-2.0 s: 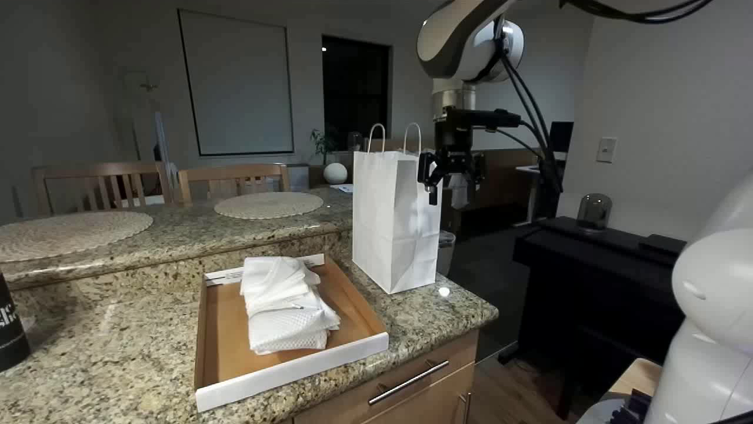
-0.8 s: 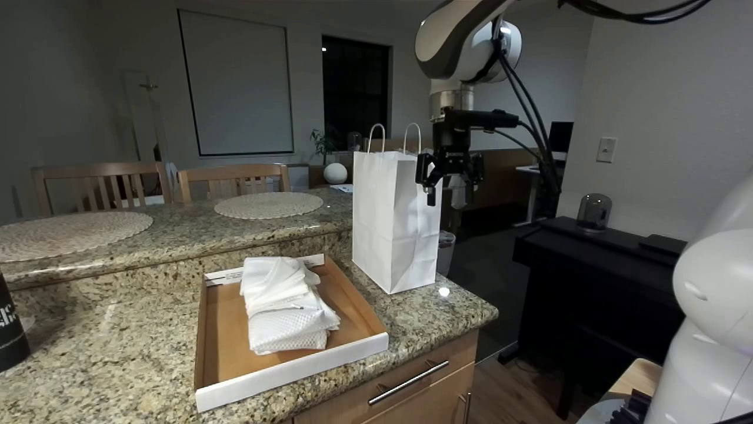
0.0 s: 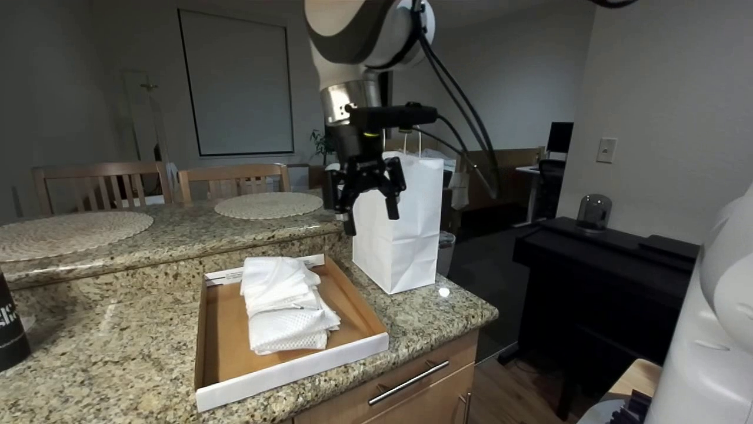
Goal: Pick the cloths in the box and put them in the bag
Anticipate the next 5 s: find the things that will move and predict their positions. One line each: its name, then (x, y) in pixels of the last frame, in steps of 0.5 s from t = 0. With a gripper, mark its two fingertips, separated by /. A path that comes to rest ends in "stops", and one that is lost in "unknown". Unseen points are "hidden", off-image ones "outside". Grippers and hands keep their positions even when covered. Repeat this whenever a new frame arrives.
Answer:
gripper: (393, 219)/(353, 234) (319, 242)/(274, 268) (283, 292)/(235, 319) (290, 314)/(248, 342) (299, 315)/(273, 336) (293, 333)/(285, 339) (289, 326)/(284, 329) (286, 298)/(281, 301) (294, 299)/(290, 301) (278, 328)/(253, 345) (292, 302)/(255, 332)

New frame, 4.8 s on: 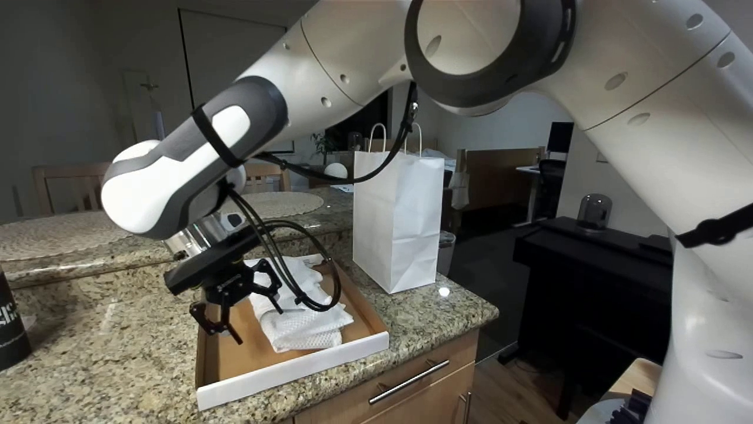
white textured cloth: (306, 322) (308, 321) (327, 316) (340, 311) (341, 305) (335, 271) (328, 220) (320, 169) (337, 122) (355, 75) (372, 51)
gripper: (279, 313)/(243, 340) (308, 297)/(274, 325) (328, 302)/(306, 324) (334, 312)/(327, 321) (336, 311)/(333, 314) (325, 287)/(322, 291) (323, 233)/(319, 236) (328, 158)/(325, 160) (367, 94)/(364, 95) (364, 82)/(362, 83) (389, 30)/(386, 29)

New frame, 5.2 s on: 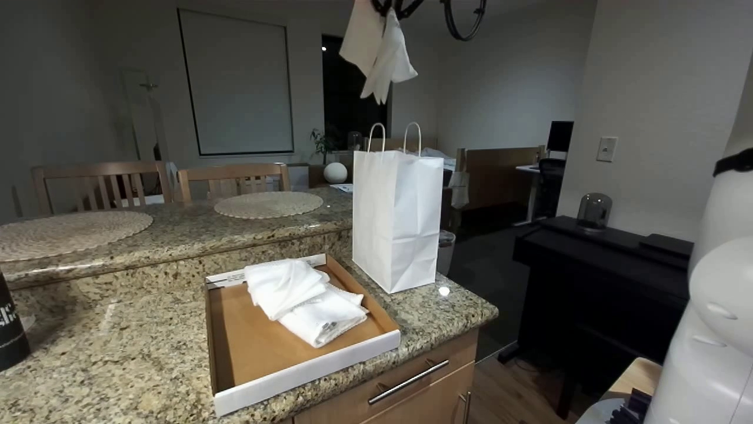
white textured cloth: (379, 49) (390, 73) (401, 94) (396, 117) (395, 138) (403, 151) (401, 158) hidden hidden hidden hidden
gripper: (389, 42)/(386, 41) (395, 66)/(393, 66) (406, 81)/(404, 80) (399, 106)/(397, 106) (394, 130)/(392, 130) (413, 143)/(405, 145) (418, 129)/(392, 132) (420, 72)/(381, 69) (358, 57)/(309, 52) (289, 136)/(237, 142) (287, 212)/(244, 225)

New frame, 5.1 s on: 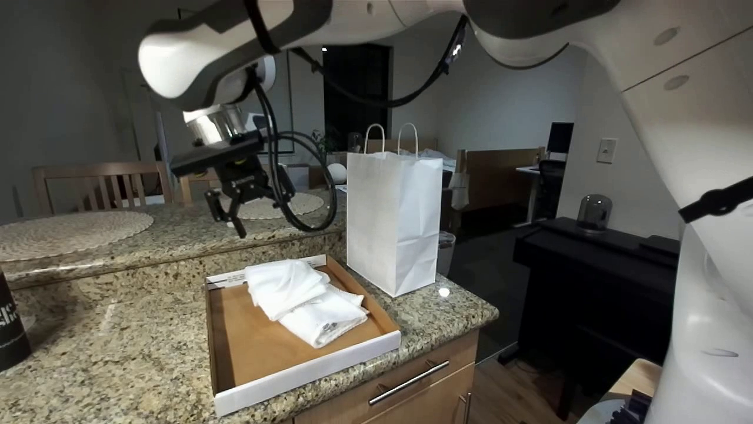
crumpled white cloth: (286, 286) (286, 286) (286, 286) (286, 286) (286, 286) (287, 286) (293, 284) (304, 283) (315, 281) (326, 280) (328, 276)
gripper: (289, 220)/(247, 235) (294, 259)/(256, 279) (289, 270)/(254, 292) (278, 265)/(242, 285) (265, 277)/(229, 297) (281, 273)/(250, 293) (296, 271)/(268, 290) (305, 262)/(278, 282) (322, 273)/(302, 293) (325, 279)/(317, 287) (325, 277)/(322, 280)

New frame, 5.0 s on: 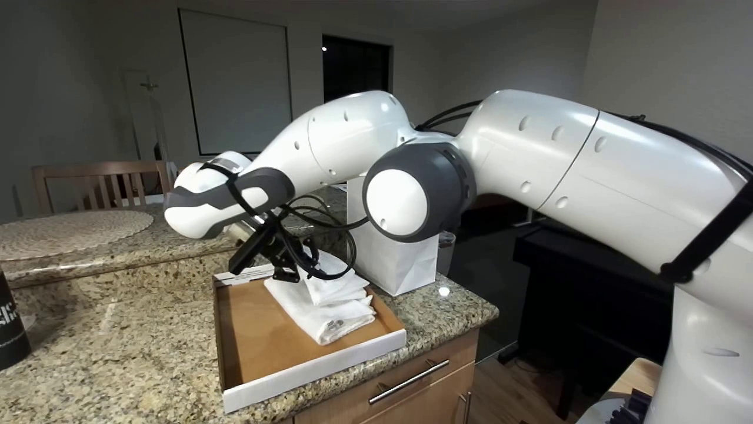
crumpled white cloth: (328, 276) (313, 240) (296, 169) (326, 97) (379, 100) (397, 131) (394, 124) (394, 96) (397, 92) (394, 108) (389, 125)
gripper: (325, 277)/(322, 280) (307, 235)/(304, 239) (294, 157)/(289, 161) (334, 84)/(329, 86) (386, 91)/(382, 92) (409, 131)/(406, 132) (401, 119)/(398, 120) (403, 90)/(399, 90) (411, 83)/(407, 83) (404, 107)/(400, 107) (400, 119)/(392, 119)

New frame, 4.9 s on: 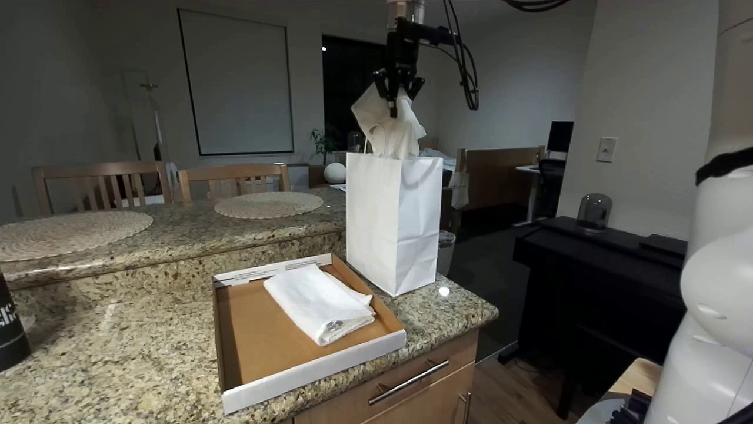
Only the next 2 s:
gripper: (399, 119)/(394, 119) (406, 117)/(386, 116) (406, 109)/(375, 108) (373, 104)/(336, 108) (328, 115)/(283, 123)

